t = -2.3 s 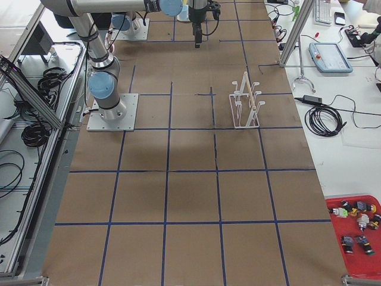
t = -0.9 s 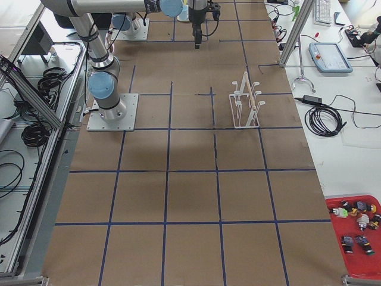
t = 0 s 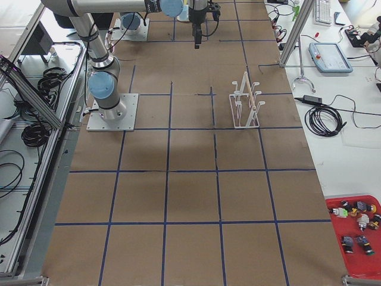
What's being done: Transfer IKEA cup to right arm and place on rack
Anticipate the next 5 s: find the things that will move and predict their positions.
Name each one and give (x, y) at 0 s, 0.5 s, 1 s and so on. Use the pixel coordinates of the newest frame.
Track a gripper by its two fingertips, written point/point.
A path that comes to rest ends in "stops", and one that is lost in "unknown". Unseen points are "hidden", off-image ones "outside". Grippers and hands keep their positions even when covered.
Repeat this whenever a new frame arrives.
robot's left gripper: outside outside (204, 2)/(204, 8) (202, 10)/(201, 16) (200, 11)/(200, 17) (201, 12)/(201, 17) (201, 14)/(201, 14) outside outside outside outside
robot's right gripper: (195, 37)/(197, 49) (195, 36)/(197, 48) (195, 36)/(197, 48) (195, 37)/(197, 49) (195, 37)/(197, 49) (195, 37)/(197, 49) (195, 38)/(197, 50) (196, 37)/(198, 49) (205, 35)/(207, 47) (220, 19)/(220, 34) (224, 8)/(220, 26)

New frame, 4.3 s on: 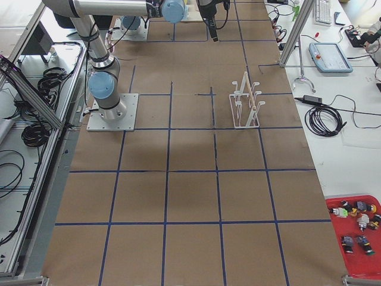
white cup: hidden hidden (234, 2) (229, 5) (223, 9) (221, 14) (220, 17) stops
robot's left gripper: outside outside outside (228, 7)/(227, 7) (217, 12)/(217, 12) (215, 15)/(215, 15) (216, 18)/(216, 18) stops
robot's right gripper: (214, 28)/(216, 41) (222, 10)/(220, 27) (227, 8)/(222, 27) (232, 12)/(224, 28) (232, 15)/(225, 29) (228, 16)/(222, 30) (226, 19)/(220, 32) (226, 19)/(219, 32) (227, 17)/(220, 30) stops

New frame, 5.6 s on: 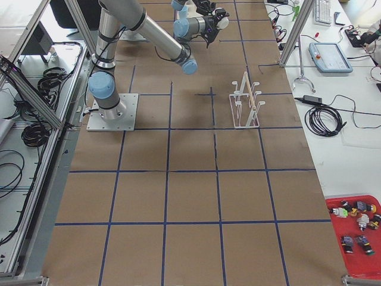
white cup: (221, 19) (221, 18) (221, 18) (223, 19) (228, 23) (234, 30) (241, 38) (250, 50) (260, 62) (265, 70) (263, 74)
robot's left gripper: (216, 19)/(215, 19) (216, 19)/(215, 19) (219, 16)/(212, 18) (223, 9)/(211, 13) (223, 1)/(214, 5) outside/(221, 2) outside/(223, 4) outside outside outside outside
robot's right gripper: (229, 16)/(222, 28) (228, 16)/(223, 25) (228, 15)/(223, 24) (230, 15)/(224, 25) (236, 19)/(231, 29) (240, 21)/(239, 34) (244, 31)/(247, 42) (253, 49)/(257, 58) (266, 59)/(269, 68) (272, 65)/(275, 74) (269, 69)/(272, 79)

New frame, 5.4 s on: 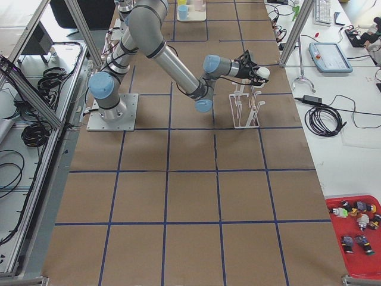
white cup: (261, 77) (257, 88) stops
robot's left gripper: outside outside outside/(183, 4) (186, 5)/(185, 11) (184, 10)/(184, 17) (183, 10)/(182, 16) (183, 14)/(182, 15) (184, 6)/(184, 6) outside outside outside
robot's right gripper: (266, 72)/(269, 81) (264, 71)/(267, 82) (264, 68)/(268, 82) (266, 58)/(270, 72) (260, 41)/(266, 54) (253, 26)/(259, 40) (248, 15)/(250, 33) (245, 10)/(244, 28) (241, 11)/(238, 29) (237, 10)/(234, 27) (237, 10)/(232, 26)

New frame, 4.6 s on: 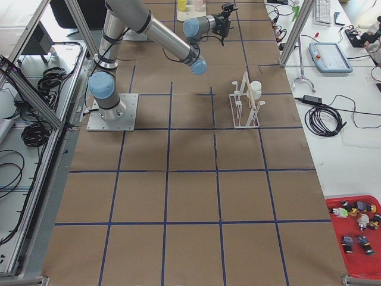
light blue cup: hidden hidden hidden hidden (229, 6) (230, 11) (229, 15) stops
robot's left gripper: outside outside outside outside (224, 5)/(223, 5) (223, 13)/(223, 13) (222, 17)/(222, 18) stops
robot's right gripper: (237, 10)/(233, 27) (237, 10)/(232, 26) (238, 9)/(232, 24) (238, 7)/(232, 23) (238, 9)/(233, 24) (239, 9)/(233, 25) (238, 12)/(233, 27) (238, 17)/(232, 31) (236, 18)/(230, 33) (235, 17)/(228, 31) (233, 15)/(227, 29)

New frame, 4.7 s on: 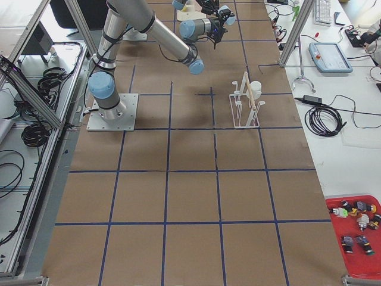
light blue cup: (227, 16) (227, 16) (228, 16) (228, 17) (228, 17) (228, 17) (231, 20) (236, 23) (242, 27) (249, 34) (254, 42)
robot's left gripper: (221, 17)/(221, 18) (221, 17)/(221, 17) (221, 17)/(221, 17) (221, 17)/(221, 17) (221, 17)/(221, 17) (221, 17)/(221, 17) (224, 14)/(218, 17) (227, 7)/(217, 13) outside outside outside
robot's right gripper: (234, 16)/(228, 30) (232, 13)/(226, 28) (232, 12)/(226, 26) (234, 12)/(228, 25) (234, 12)/(228, 25) (234, 13)/(229, 23) (234, 13)/(229, 23) (239, 15)/(234, 26) (248, 20)/(245, 32) (253, 28)/(254, 41) (260, 41)/(263, 53)

